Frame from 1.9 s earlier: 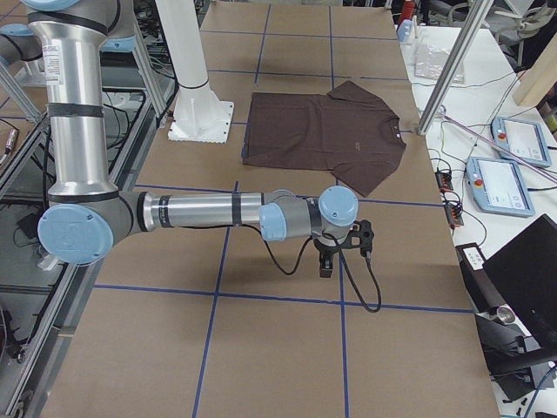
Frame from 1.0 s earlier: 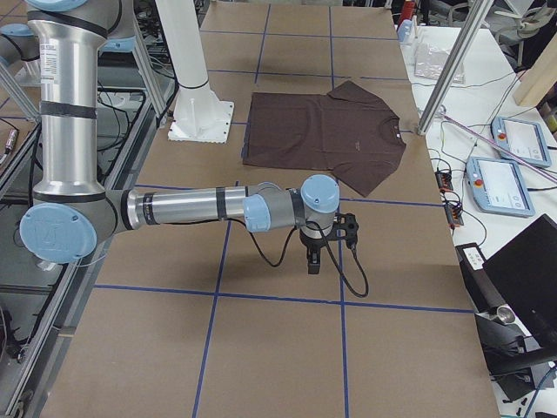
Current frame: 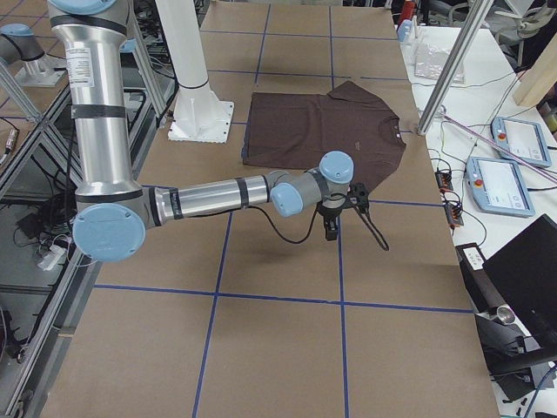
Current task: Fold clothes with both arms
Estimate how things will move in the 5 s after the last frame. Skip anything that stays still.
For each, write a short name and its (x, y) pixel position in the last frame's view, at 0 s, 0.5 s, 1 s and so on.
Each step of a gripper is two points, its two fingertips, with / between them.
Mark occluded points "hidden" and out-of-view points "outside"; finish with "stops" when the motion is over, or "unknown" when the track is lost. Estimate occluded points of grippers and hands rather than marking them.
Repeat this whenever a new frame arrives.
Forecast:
robot's left gripper: outside outside outside outside outside outside outside outside outside outside/(320, 1) (336, 32)/(334, 36)
robot's right gripper: (324, 212)/(329, 237) (352, 173)/(350, 193) (360, 174)/(356, 188) (369, 181)/(365, 192) (369, 185)/(366, 196) (368, 189)/(364, 200) (367, 194)/(367, 194) (369, 175)/(369, 176) (367, 149)/(367, 150) (370, 141)/(367, 149) (367, 130)/(361, 147)

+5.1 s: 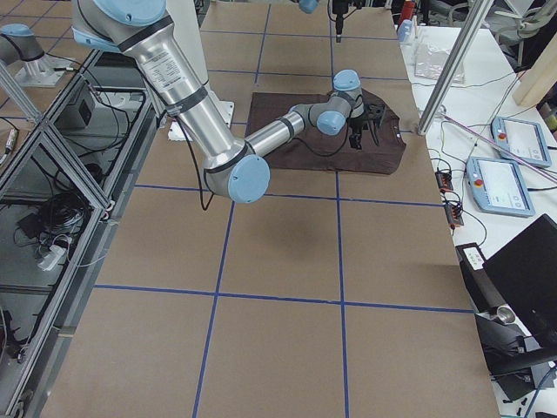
robot's left gripper: (339, 40)/(338, 45) (352, 65)/(354, 73) (350, 77)/(353, 84) (348, 82)/(350, 86) (351, 84)/(351, 84) (354, 87)/(354, 87) (356, 100)/(356, 100) (355, 99)/(357, 100) (333, 89)/(338, 92) (324, 83)/(327, 85) (323, 83)/(327, 85)
robot's right gripper: (365, 131)/(359, 149) (363, 140)/(358, 159) (361, 142)/(356, 161) (361, 141)/(356, 160) (361, 140)/(355, 159) (359, 140)/(353, 159) (358, 143)/(352, 162) (354, 138)/(348, 158) (321, 137)/(315, 158) (280, 140)/(272, 158) (262, 143)/(254, 158)

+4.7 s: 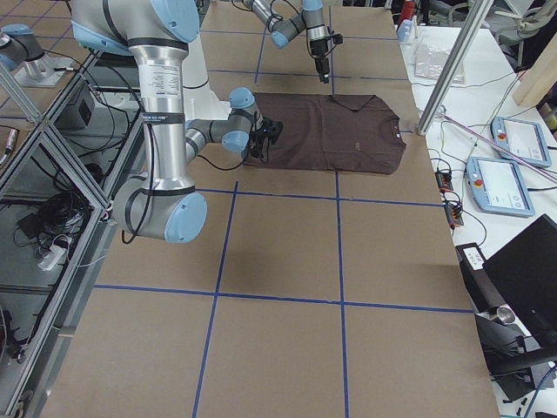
robot's left gripper: (323, 83)/(327, 84) (323, 83)/(327, 85) (323, 83)/(327, 85) (323, 84)/(326, 85) (323, 84)/(327, 85) (323, 84)/(327, 85) (319, 84)/(323, 86) (293, 82)/(296, 85) (269, 86)/(272, 90) (259, 91)/(261, 96) (255, 92)/(257, 97)
robot's right gripper: (271, 140)/(262, 157) (261, 146)/(252, 159) (256, 149)/(249, 161) (252, 152)/(245, 163) (250, 155)/(244, 165) (247, 159)/(246, 160) stops

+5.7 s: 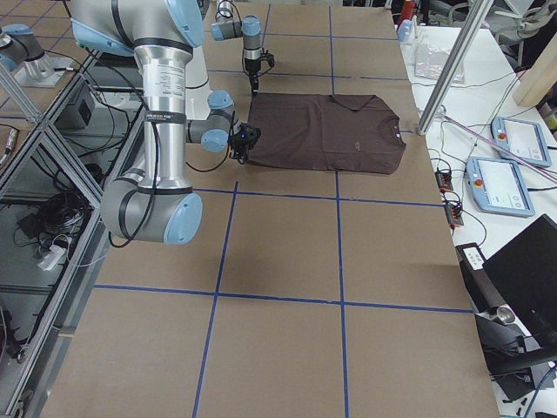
dark brown T-shirt: (324, 133) (321, 132) (318, 131) (318, 130) (320, 130) (328, 130) (339, 130) (343, 130) stops
robot's left gripper: (254, 94)/(255, 97) (254, 94)/(254, 94) (252, 84)/(252, 84) (249, 74)/(249, 74) (257, 65)/(257, 65) (309, 71)/(309, 71) (340, 73)/(340, 73) (350, 80)/(350, 80) (353, 83)/(354, 83) stops
robot's right gripper: (246, 159)/(246, 160) (246, 159)/(246, 160) (242, 159)/(242, 159) (239, 151)/(239, 151) (252, 144)/(252, 145) (304, 146)/(304, 146) (351, 155)/(350, 155) (365, 159)/(364, 159) (369, 162)/(369, 162) (374, 154)/(371, 161) (350, 149)/(345, 161)

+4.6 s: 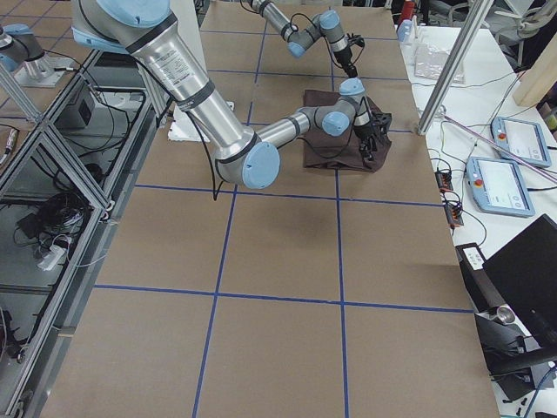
dark brown T-shirt: (345, 131) (345, 131) (345, 131) (345, 131) (342, 132) (320, 139) (303, 144) (290, 145) (281, 146) stops
robot's left gripper: (353, 82)/(356, 84) (352, 81)/(355, 83) (351, 81)/(354, 83) (351, 81)/(353, 83) (351, 81)/(353, 83) (351, 81)/(354, 83) (345, 81)/(347, 82) (326, 76)/(329, 76) (300, 86)/(304, 87) (289, 95)/(293, 98) (289, 97)/(293, 100)
robot's right gripper: (374, 152)/(371, 160) (344, 149)/(339, 162) (319, 155)/(312, 169) (313, 160)/(307, 172) (306, 162)/(306, 163) (280, 153)/(280, 153) (231, 135)/(230, 136) (237, 125)/(229, 137) (281, 117)/(269, 135) (298, 122)/(287, 141) (299, 124)/(288, 143)

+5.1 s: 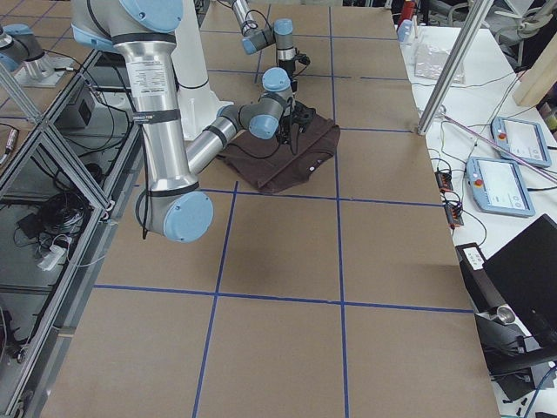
dark brown T-shirt: (281, 146) (283, 145) (285, 144) (300, 137) (319, 130) (327, 126) stops
robot's left gripper: (288, 98)/(293, 101) (289, 100)/(293, 103) (293, 99)/(293, 100) (319, 91)/(319, 91) (360, 92)/(360, 92) (374, 92)/(375, 92) (360, 82)/(364, 85) (357, 81)/(361, 83) stops
robot's right gripper: (299, 125)/(288, 143) (299, 125)/(288, 144) (299, 126)/(288, 144) (299, 124)/(288, 142) (302, 119)/(291, 138) (307, 116)/(297, 134) (298, 111)/(290, 127) (279, 120)/(276, 135) (270, 129)/(270, 143) (269, 141)/(271, 154) (273, 132)/(274, 146)

